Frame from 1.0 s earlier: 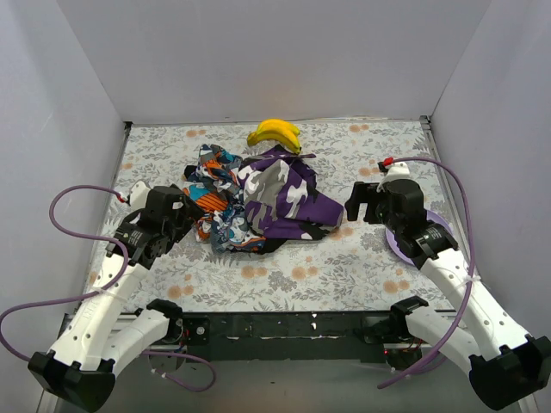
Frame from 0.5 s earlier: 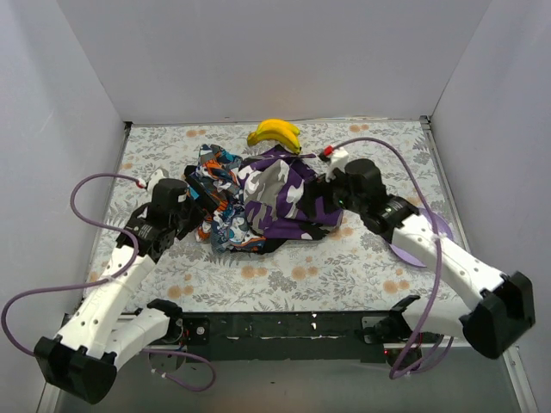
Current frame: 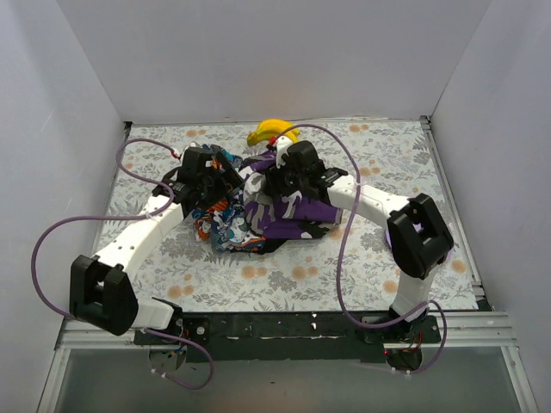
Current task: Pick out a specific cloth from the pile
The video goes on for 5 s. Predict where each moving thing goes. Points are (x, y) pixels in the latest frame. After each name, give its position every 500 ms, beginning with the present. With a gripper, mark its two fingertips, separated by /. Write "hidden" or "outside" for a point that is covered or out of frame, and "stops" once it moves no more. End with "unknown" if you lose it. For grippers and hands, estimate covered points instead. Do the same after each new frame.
black cloth: (254, 213) (253, 217) (250, 220) (250, 220) (250, 220) (250, 218) (251, 199) (284, 168) (339, 157) (422, 68) (380, 145)
blue and orange patterned cloth: (220, 202) (229, 211) (194, 218) (188, 227) (189, 229) (191, 229) (203, 224) (224, 225) (240, 219) stops
purple camouflage cloth: (286, 199) (295, 208) (302, 214) (305, 215) (306, 215) (306, 215) (317, 224) stops
left gripper: (240, 182)/(221, 198) (234, 189)/(224, 197) (174, 198)/(169, 204) (173, 204)/(167, 210) (178, 205)/(171, 212) (181, 206)/(175, 212) (205, 195)/(197, 205) (238, 181)/(225, 203) (238, 186)/(217, 201) (235, 185)/(214, 201) (233, 188)/(211, 205)
right gripper: (266, 189)/(277, 194) (302, 222)/(309, 230) (324, 235)/(330, 244) (319, 234)/(328, 247) (259, 237)/(277, 255) (249, 235)/(260, 245) (252, 188)/(259, 198) (292, 137)/(298, 147) (359, 94)/(363, 100) (411, 45)/(418, 49) (382, 102)/(390, 104)

